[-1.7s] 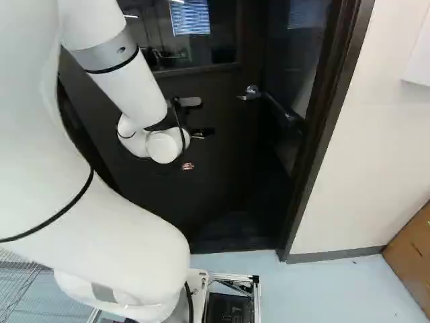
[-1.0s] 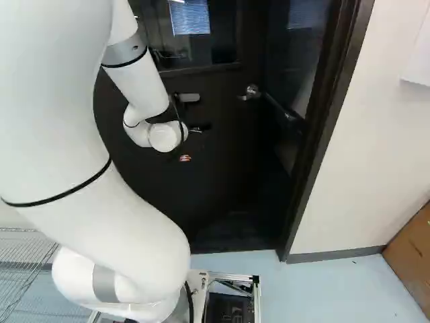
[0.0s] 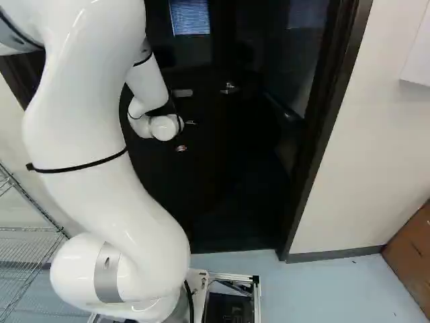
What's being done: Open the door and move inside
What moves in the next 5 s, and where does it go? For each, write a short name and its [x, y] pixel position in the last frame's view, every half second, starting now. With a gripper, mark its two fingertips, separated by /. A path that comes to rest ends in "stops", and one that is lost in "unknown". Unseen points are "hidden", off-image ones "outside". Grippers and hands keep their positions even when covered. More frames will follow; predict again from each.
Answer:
dark wooden door with window: [167, 103] [160, 102] [153, 101] [146, 100] [140, 100] [134, 100] [126, 100] [120, 100] [116, 101] stops
black robot gripper: [204, 118]/[204, 122] [199, 116]/[199, 120] [194, 114]/[194, 118] [189, 112]/[189, 116] [184, 112]/[184, 115] [179, 111]/[179, 115] [173, 110]/[173, 114] [174, 110]/[174, 114] [181, 112]/[181, 115] [187, 113]/[187, 116] [193, 116]/[193, 120]

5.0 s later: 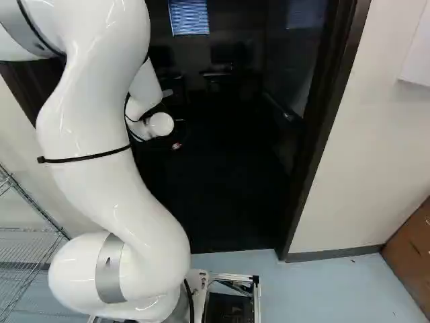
dark wooden door with window: [114, 101] [114, 101] [114, 101] [114, 101] [114, 101] [114, 101] [114, 101] [114, 101] [111, 103] [104, 106] [93, 113]
black robot gripper: [193, 116]/[193, 120] [197, 119]/[197, 123] [201, 123]/[201, 127] [205, 129]/[205, 133] [208, 133]/[208, 138] stops

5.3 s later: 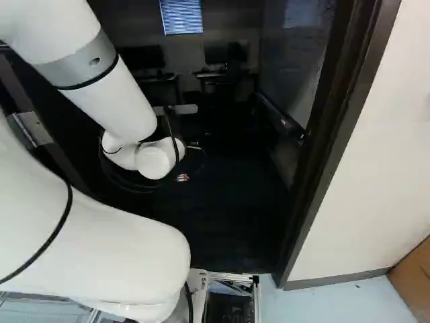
dark wooden door with window: [86, 117] [75, 125] [64, 132] [52, 140] [38, 153] [26, 165] [16, 175] [9, 182] hidden hidden hidden

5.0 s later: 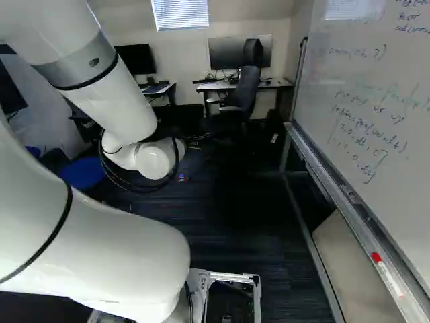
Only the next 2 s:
black robot gripper: [210, 135]/[210, 139] [210, 135]/[210, 139] [212, 141]/[212, 146] [213, 148]/[213, 153] [215, 153]/[215, 158]

